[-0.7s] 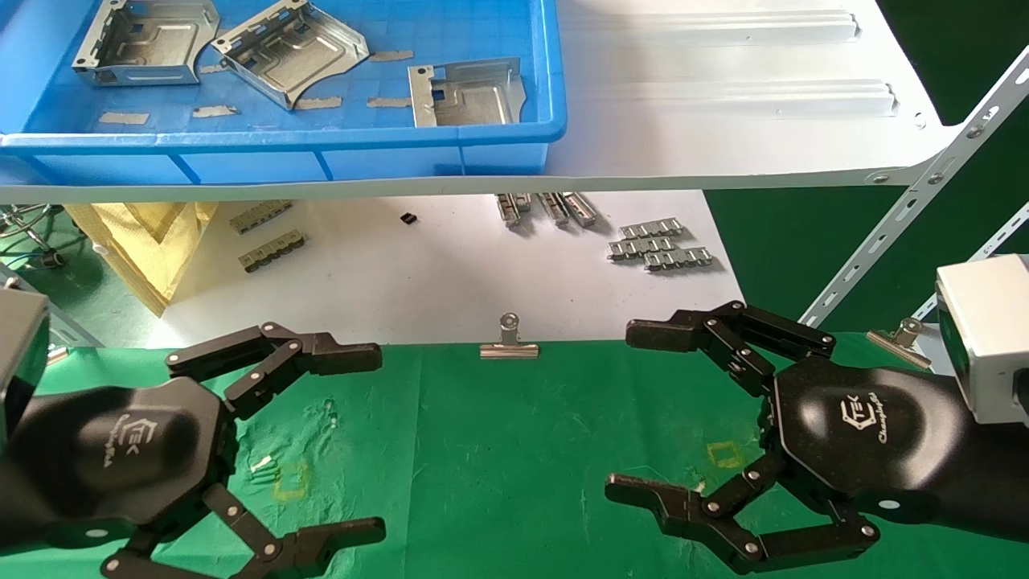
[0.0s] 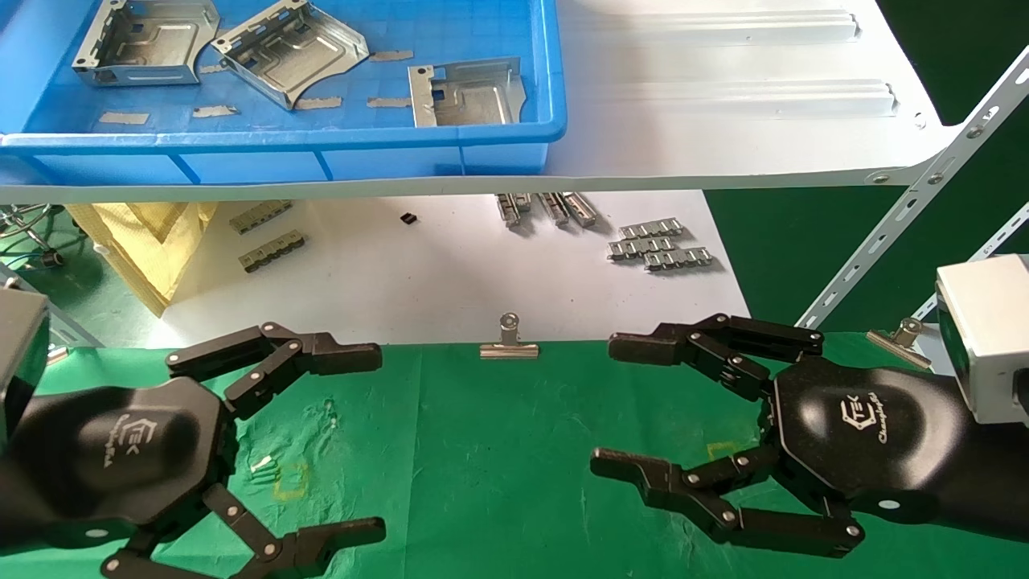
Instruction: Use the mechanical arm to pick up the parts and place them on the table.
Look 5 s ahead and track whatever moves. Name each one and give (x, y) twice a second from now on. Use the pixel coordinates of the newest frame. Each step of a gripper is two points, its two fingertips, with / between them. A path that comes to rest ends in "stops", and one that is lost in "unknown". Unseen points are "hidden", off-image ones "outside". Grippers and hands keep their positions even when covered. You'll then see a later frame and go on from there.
silver metal bracket: (289, 51) (289, 51) (289, 51) (289, 51) (289, 51) (290, 49) (293, 37) (302, 14) (305, 97) (292, 239) (280, 381)
robot's left gripper: (345, 541)/(351, 397) (339, 481)/(340, 342) (355, 98)/(314, 2) outside (299, 39)/outside (277, 40)/(237, 7) (265, 26)/(249, 14) outside (310, 47)/(306, 33) (302, 250)/(302, 239) (278, 398)/(279, 389)
robot's right gripper: (559, 476)/(573, 350) (547, 442)/(556, 373) (545, 415)/(548, 395) (545, 409)/(546, 401) (545, 409)/(546, 401) (545, 409)/(546, 401) (545, 409)/(546, 401) (545, 414)/(547, 396) (546, 439)/(555, 375) (558, 474)/(572, 351) (565, 488)/(581, 343)

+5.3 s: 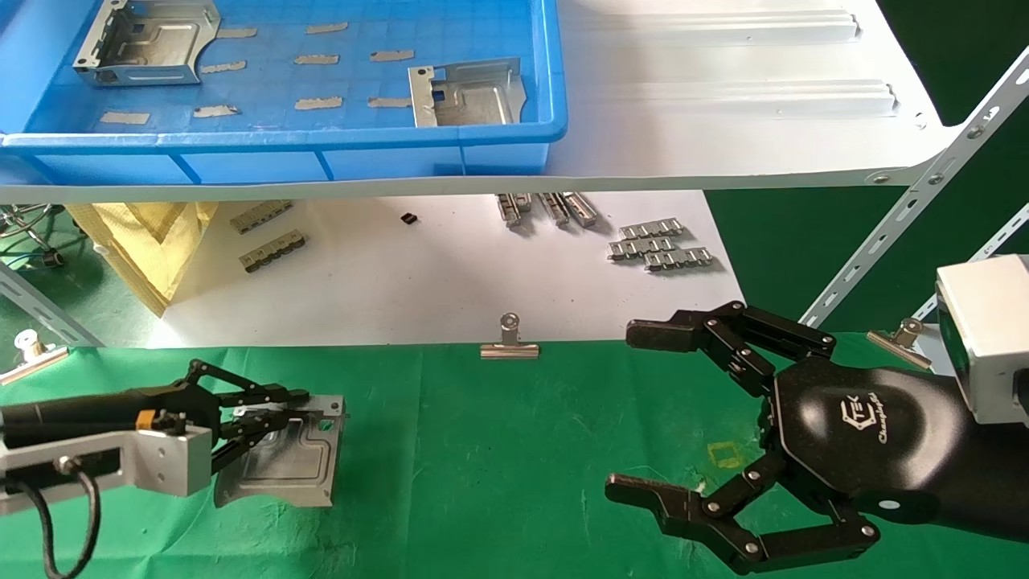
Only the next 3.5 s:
silver metal bracket: (281, 449) (279, 483) stops
robot's left gripper: (282, 411)/(282, 404) (284, 451)/(285, 443) (291, 471)/(290, 444) (295, 489)/(288, 428) (295, 497)/(286, 414) (319, 493)/(310, 399) (337, 496)/(331, 390) (346, 513)/(345, 390)

